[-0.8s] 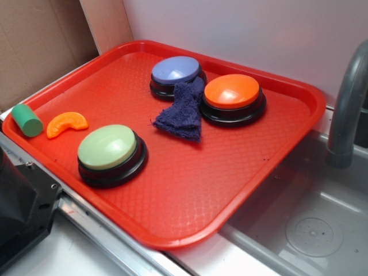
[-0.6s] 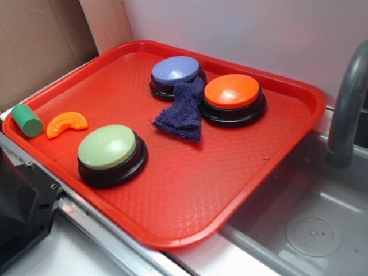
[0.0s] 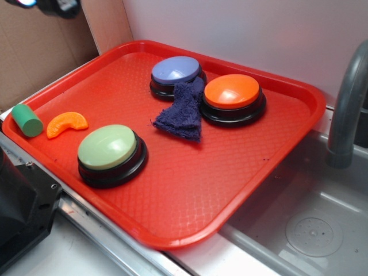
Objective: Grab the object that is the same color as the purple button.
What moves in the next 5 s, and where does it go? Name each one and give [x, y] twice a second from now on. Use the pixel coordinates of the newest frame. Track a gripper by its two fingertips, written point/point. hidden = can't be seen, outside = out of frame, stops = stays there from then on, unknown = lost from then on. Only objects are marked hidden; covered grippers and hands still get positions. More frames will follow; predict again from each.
dark purple cloth: [182, 112] [182, 112] [182, 112] [182, 112] [183, 112] [191, 110] [193, 110] [194, 110] [194, 110] [194, 110] [186, 112]
orange button with black base: [232, 100] [232, 100] [232, 100] [232, 100] [232, 100] [233, 100] [237, 98] [239, 98] stops
robot's right gripper: [37, 10]/[71, 16] [88, 50]/[121, 52] [117, 81]/[151, 91] [117, 84]/[150, 95] [158, 118]/[191, 132] [174, 125]/[200, 138] [164, 118]/[177, 126] [144, 89]/[154, 93] [166, 106]/[194, 111] [177, 105]/[213, 113] [179, 112]/[215, 120]

